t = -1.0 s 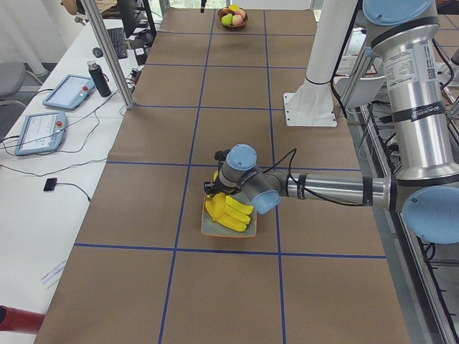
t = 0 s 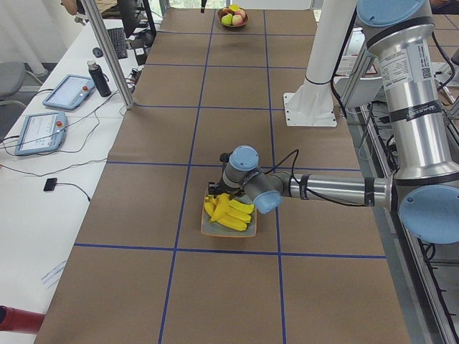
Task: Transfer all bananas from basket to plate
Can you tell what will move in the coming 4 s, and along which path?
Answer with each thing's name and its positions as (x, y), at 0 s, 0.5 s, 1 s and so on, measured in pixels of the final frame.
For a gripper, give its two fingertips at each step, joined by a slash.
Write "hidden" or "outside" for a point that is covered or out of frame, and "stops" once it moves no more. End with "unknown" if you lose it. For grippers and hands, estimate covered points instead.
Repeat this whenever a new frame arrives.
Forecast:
robot's left gripper: (215, 197)/(231, 199) (211, 191)/(232, 193) (194, 194)/(216, 186) (190, 215)/(205, 195) (195, 244)/(204, 220) (203, 253)/(209, 228) (210, 252)/(216, 227) (215, 252)/(220, 226) (217, 254)/(222, 228)
robot's right gripper: (203, 13)/(204, 8) (203, 13)/(204, 8) (205, 13)/(206, 8) (207, 12)/(208, 8) (211, 13)/(212, 8) (222, 12)/(222, 7) (228, 11)/(229, 4) stops

